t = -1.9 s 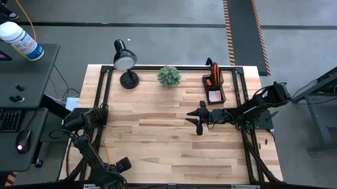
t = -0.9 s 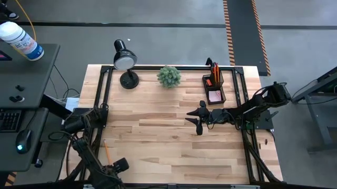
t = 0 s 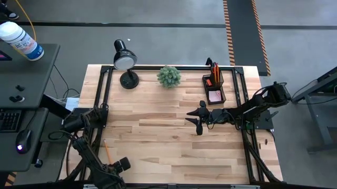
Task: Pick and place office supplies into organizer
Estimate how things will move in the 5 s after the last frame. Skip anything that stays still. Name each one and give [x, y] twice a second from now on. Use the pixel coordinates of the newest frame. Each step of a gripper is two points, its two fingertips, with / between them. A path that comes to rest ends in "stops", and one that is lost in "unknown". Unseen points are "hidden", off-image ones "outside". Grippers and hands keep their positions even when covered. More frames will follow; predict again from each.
orange pencil: [108, 155] [112, 153] [116, 151] [125, 147] [136, 141] [147, 135] [150, 133] stops
robot's left gripper: [114, 168]/[110, 170] [113, 167]/[113, 167] [115, 163]/[115, 163] [129, 159]/[129, 159] [140, 156]/[140, 156] [147, 152]/[147, 152] [149, 150]/[149, 150] [150, 150]/[150, 150] [150, 150]/[150, 150] [149, 150]/[149, 150] [151, 147]/[151, 147]
robot's right gripper: [185, 118]/[185, 115] [185, 119]/[185, 115] [185, 119]/[185, 115] [185, 121]/[185, 117] [186, 130]/[185, 126] [177, 126]/[175, 122] [160, 135]/[157, 126] [151, 128]/[149, 119] [150, 127]/[149, 121] [151, 127]/[150, 124] [150, 125]/[150, 125]

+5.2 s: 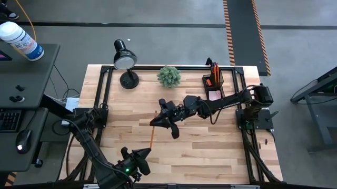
orange pencil: [153, 131] [155, 132] [156, 132] [156, 132] [156, 133] [157, 133] [157, 133] [158, 133] [160, 131] [167, 116] [185, 93]
robot's right gripper: [150, 124]/[150, 124] [153, 119]/[150, 111] [159, 107]/[160, 100] [159, 113]/[158, 105] [158, 110]/[157, 102] [161, 116]/[159, 109] [163, 121]/[160, 113] [164, 127]/[161, 120] [163, 128]/[162, 126] [161, 123]/[161, 122] [190, 84]/[190, 84]

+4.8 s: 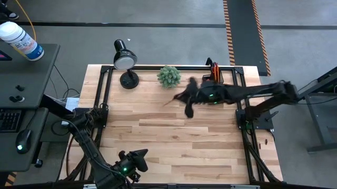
orange pencil: [174, 99] [200, 84] [215, 75] stops
robot's left gripper: [147, 149]/[147, 149] [147, 148]/[147, 148] [151, 140]/[151, 140] [150, 141]/[150, 141] [150, 141]/[150, 141] [148, 125]/[148, 125] [137, 106]/[137, 106] [140, 127]/[140, 127] [141, 112]/[141, 112] [129, 112]/[129, 112] [130, 111]/[130, 111]
robot's right gripper: [171, 100]/[171, 99] [214, 71]/[215, 70] [221, 66]/[221, 66] [217, 67]/[218, 67] [215, 68]/[221, 66] [207, 75]/[210, 73] [185, 95]/[185, 95] [172, 125]/[172, 124] [167, 125]/[167, 124] stops

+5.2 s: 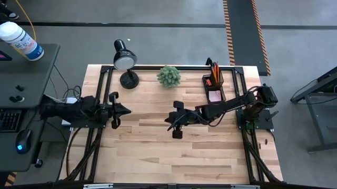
robot's right gripper: [164, 121]/[164, 121] [164, 121]/[164, 120] [167, 117]/[167, 117] [190, 110]/[190, 110] [202, 116]/[202, 116] [209, 118]/[209, 118] [213, 115]/[213, 115] stops

